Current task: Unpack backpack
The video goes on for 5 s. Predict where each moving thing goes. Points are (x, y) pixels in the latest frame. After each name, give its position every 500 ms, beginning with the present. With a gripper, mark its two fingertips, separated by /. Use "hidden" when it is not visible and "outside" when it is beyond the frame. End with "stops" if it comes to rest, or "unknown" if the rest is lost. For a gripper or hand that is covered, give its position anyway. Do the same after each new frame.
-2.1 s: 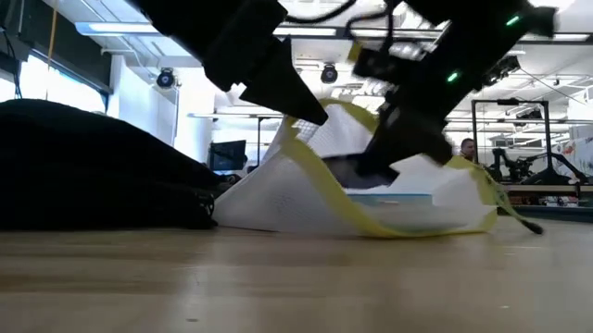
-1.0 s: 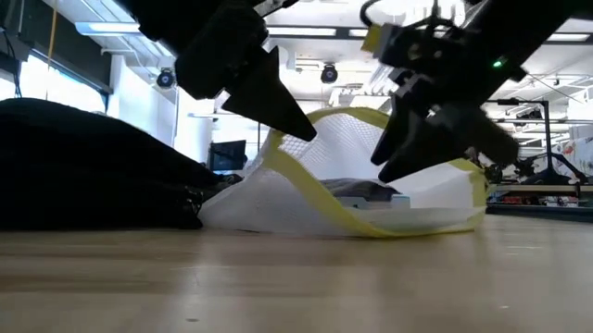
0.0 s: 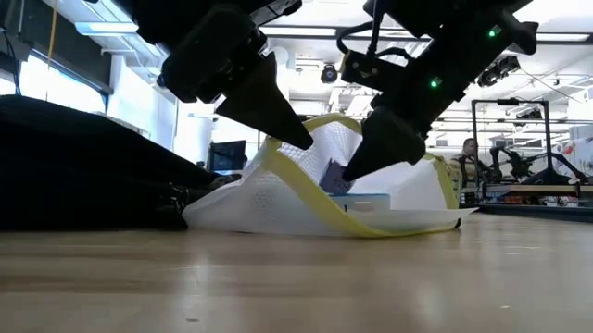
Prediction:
white mesh pouch with green trim: (329, 188) (329, 189) (337, 193) (339, 194) (351, 190) (364, 186) (385, 189) (385, 179) (394, 185) (403, 194) (406, 191)
dark foil packet: (332, 181) (337, 185) (345, 185) (346, 185) (349, 185) (352, 186) (366, 186) hidden hidden hidden hidden
blue and white pill organizer: (341, 206) (345, 206) (350, 208) (352, 209) (363, 209) (373, 210) (388, 211) (380, 201) (385, 205) (394, 213) (397, 204)
black backpack: (74, 169) (73, 169) (72, 169) (72, 169) (81, 170) (90, 171) (93, 171) (86, 171) (82, 170) stops
robot's left gripper: (309, 144)/(309, 144) (302, 151)/(302, 151) (290, 163)/(290, 163) (292, 168)/(292, 168) (292, 168)/(292, 168) (296, 183)/(296, 183) (322, 177)/(322, 177) (402, 63)/(402, 63) (391, 79)/(397, 55) (317, 111)/(319, 94) (300, 208)/(303, 206)
robot's right gripper: (344, 177)/(347, 172) (347, 174)/(349, 171) (495, 179)/(471, 171) (507, 195)/(483, 188) (481, 216)/(454, 199) (512, 214)/(512, 213) (518, 183)/(518, 183) (451, 179)/(451, 179) (445, 134)/(443, 128) (569, 166)/(533, 162) (469, 234)/(457, 222)

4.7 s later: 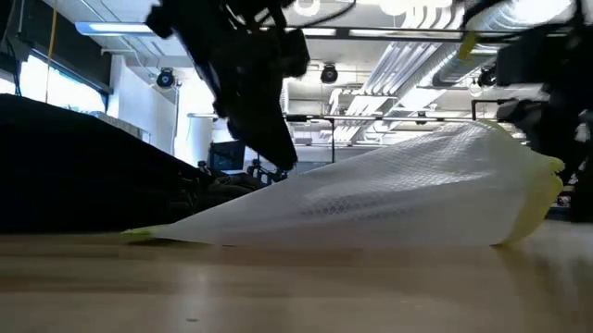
white mesh pouch with green trim: (403, 194) (408, 190) (445, 190) (472, 209) (473, 224) (474, 224) (476, 220) (479, 216) (467, 219) (445, 229) (445, 236)
blue and white pill organizer: (394, 213) (398, 199) (408, 180) (439, 200) (445, 218) hidden hidden hidden hidden hidden hidden
robot's left gripper: (289, 169)/(292, 164) (312, 209)/(315, 207) (349, 210)/(359, 200) (385, 153)/(399, 113) (359, 105)/(367, 90) (342, 186)/(349, 179) (341, 222)/(350, 219) stops
robot's right gripper: (570, 219)/(536, 208) (410, 206)/(405, 196) (416, 161)/(408, 154) (438, 166)/(425, 161) (508, 188)/(499, 182) (475, 92)/(476, 97) (479, 208)/(481, 208) (445, 144)/(447, 149) (456, 219)/(462, 218) (428, 169)/(425, 179) (535, 220)/(534, 223)

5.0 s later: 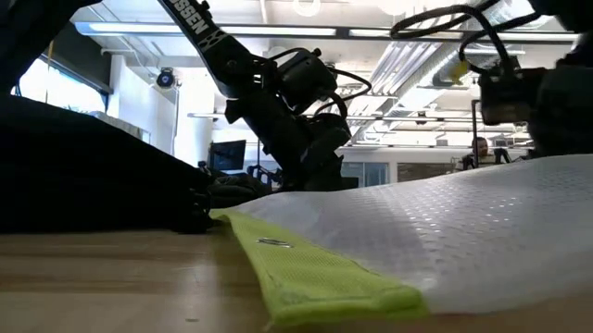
white mesh pouch with green trim: (445, 236) (423, 234) (402, 233) (380, 231) (355, 227) (330, 224) (320, 222) (320, 222) (322, 224) (332, 229) (342, 234)
dark foil packet: hidden hidden hidden hidden hidden (310, 236) (310, 236) (310, 236) (310, 237) (322, 239) (370, 238)
robot's left gripper: (342, 223)/(350, 221) (343, 222)/(351, 220) (345, 221)/(353, 219) (345, 221)/(353, 219) (346, 221)/(353, 219) (346, 221)/(354, 218) (346, 205)/(352, 202) (359, 155)/(361, 151) (372, 168)/(373, 166) (379, 206)/(380, 206) (379, 219)/(379, 219)
robot's right gripper: (535, 220)/(534, 223) (539, 216)/(527, 229) (491, 173)/(479, 181) outside/(591, 189) (547, 256)/(510, 248) (421, 179)/(407, 173) (496, 162)/(484, 154) (550, 136)/(508, 167) (473, 151)/(466, 224) (529, 250)/(528, 251) (575, 277)/(575, 277)

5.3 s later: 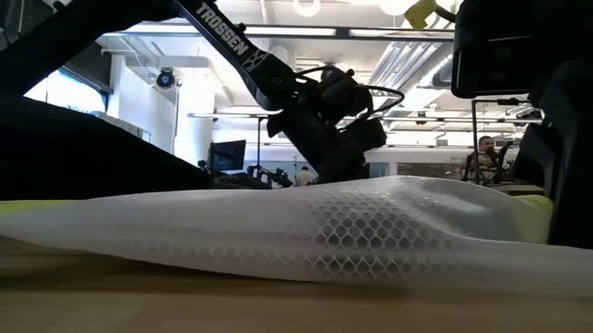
white mesh pouch with green trim: (338, 233) (366, 224) (415, 194) (410, 193) (418, 191) (423, 195) (422, 203) (398, 222) (408, 222) (412, 217) (408, 220)
blue and white pill organizer: hidden hidden hidden hidden hidden hidden (381, 197) (389, 213) (398, 213) stops
robot's left gripper: (379, 240)/(379, 240) (373, 180)/(373, 180) (352, 102)/(352, 102) (382, 194)/(385, 189) (401, 244)/(407, 246) (400, 200)/(400, 200) (351, 133)/(351, 133) (294, 173)/(294, 173) (302, 185)/(305, 181) (315, 207)/(322, 194) (318, 189)/(320, 167)
robot's right gripper: (569, 275)/(568, 275) outside outside outside outside outside outside outside outside outside outside

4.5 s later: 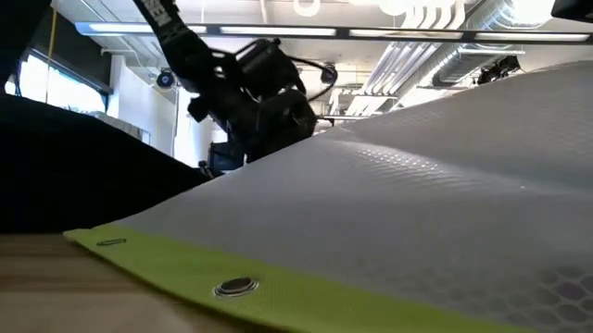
white mesh pouch with green trim: (412, 217) (408, 220) (403, 224) (398, 227) (381, 175) (363, 123) (312, 74) (284, 109) (264, 83) (250, 102) (259, 111)
blue and white pill organizer: (403, 213) (400, 216) (397, 219) (394, 222) (358, 163) (323, 105) (279, 60) (278, 116) (262, 97) (275, 120) (306, 125)
robot's left gripper: (315, 207)/(322, 194) (318, 189)/(320, 167) (299, 216)/(302, 197) (302, 224)/(304, 213) (330, 130)/(330, 130) (300, 24)/(300, 24) outside outside outside outside outside
robot's right gripper: outside outside outside outside outside (531, 68)/(531, 68) (473, 56)/(473, 56) (424, 46)/(424, 46) (408, 34)/(408, 34) (416, 45)/(416, 45) (445, 73)/(445, 73)

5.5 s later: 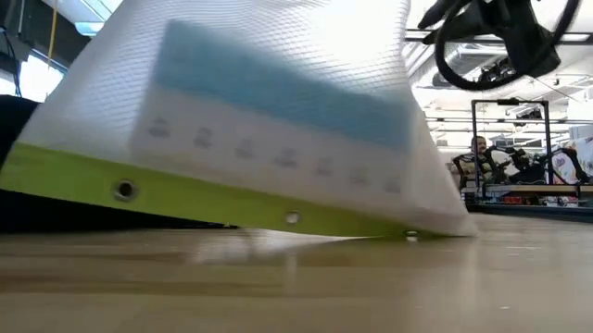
white mesh pouch with green trim: (236, 97) (181, 74) (158, 74) (162, 83) (169, 85) (176, 87) (206, 99) (234, 113) stops
blue and white pill organizer: (273, 118) (222, 88) (190, 97) (190, 97) (197, 97) (204, 97) (236, 111) (266, 127) stops
robot's right gripper: (424, 38)/(421, 27) outside outside outside outside outside outside outside outside stops

